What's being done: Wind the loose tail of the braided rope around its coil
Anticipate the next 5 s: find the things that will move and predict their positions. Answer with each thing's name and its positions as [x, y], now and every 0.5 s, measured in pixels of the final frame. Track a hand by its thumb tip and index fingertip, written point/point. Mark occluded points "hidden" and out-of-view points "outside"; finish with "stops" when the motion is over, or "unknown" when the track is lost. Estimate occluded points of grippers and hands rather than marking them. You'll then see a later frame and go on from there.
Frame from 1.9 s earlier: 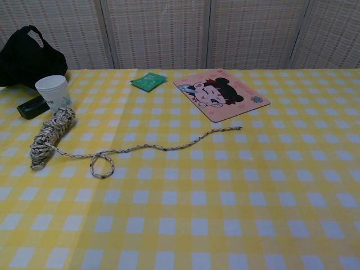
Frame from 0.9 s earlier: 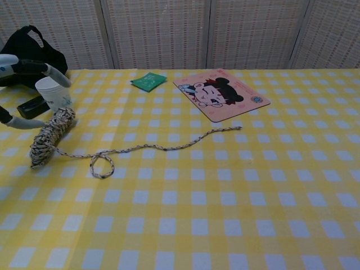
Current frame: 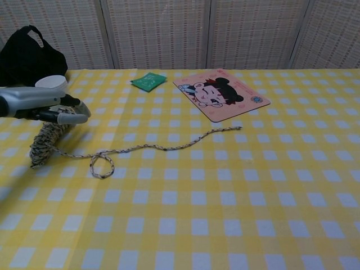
coiled braided rope: [62, 141] [63, 143] [57, 130] [57, 130] [57, 130] [57, 130] [57, 130] [56, 130] [52, 127] [58, 108] [65, 86]
left robot hand: [87, 119]/[89, 115] [69, 121]/[64, 116] [45, 120]/[35, 116] [47, 131]/[44, 109] [50, 135]/[41, 119] [47, 139]/[36, 124] [48, 141]/[35, 127] [51, 140]/[35, 127] [42, 135]/[36, 123] [55, 116]/[48, 98] [72, 94]/[60, 71]

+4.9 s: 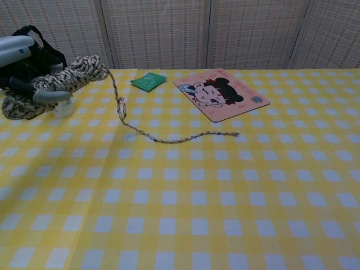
coiled braided rope: [65, 88] [67, 71] [68, 70] [63, 73] [64, 76] [63, 78] [61, 79] [58, 80] [55, 73] [46, 48] [32, 16]
left robot hand: [71, 96]/[60, 73] [76, 80]/[66, 54] [78, 79]/[68, 53] [73, 81]/[62, 55] [73, 83]/[62, 58] [72, 86]/[60, 61] [69, 87]/[58, 63] [67, 88]/[56, 63] [63, 80]/[51, 56] [52, 52]/[38, 31] [42, 20]/[30, 1]
right robot hand: outside [290, 105]/[272, 94] [238, 118]/[226, 111] [211, 133]/[202, 126] [202, 133]/[196, 126] [200, 137]/[197, 130] [200, 137]/[198, 131] [200, 136]/[200, 133] [202, 133]/[203, 130] [207, 117]/[208, 114] [234, 101]/[236, 97]

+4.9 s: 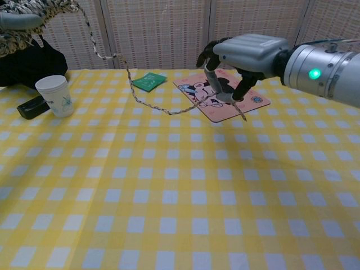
coiled braided rope: [35, 20] [24, 5] [25, 3] [50, 18] [95, 44] [115, 58] [121, 62] [93, 25] [129, 39] [155, 67] [94, 35]
left robot hand: [42, 20]/[30, 1] outside outside outside [101, 37]/[84, 23] [122, 54]/[108, 34] [136, 69]/[119, 45] outside outside outside outside
right robot hand: [217, 96]/[219, 92] [280, 116]/[282, 112] [309, 134]/[311, 130] [249, 99]/[252, 94] [156, 39]/[159, 33] [124, 5]/[127, 0] [140, 9]/[142, 6] [167, 41]/[170, 38] [186, 80]/[189, 76] [195, 111]/[197, 107] [184, 101]/[187, 97]

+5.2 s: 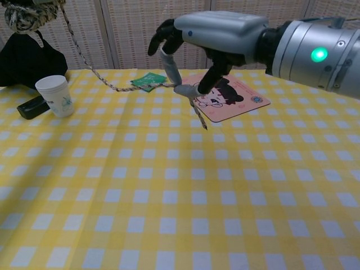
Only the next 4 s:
coiled braided rope: [56, 10] [83, 33] [96, 51] [109, 57] [89, 28] [66, 9] [49, 5] [38, 8] [32, 12]
left robot hand: outside [93, 34]/[73, 15] [105, 58]/[89, 33] [117, 69]/[103, 38] [108, 28]/[91, 11] outside outside [50, 6]/[37, 0] [41, 12]/[31, 1]
right robot hand: [175, 89]/[178, 84] [120, 15]/[124, 9] [114, 0]/[116, 0] [121, 0]/[125, 0] [151, 25]/[154, 21] [173, 60]/[176, 56] [189, 82]/[186, 75] [254, 84]/[233, 49] outside

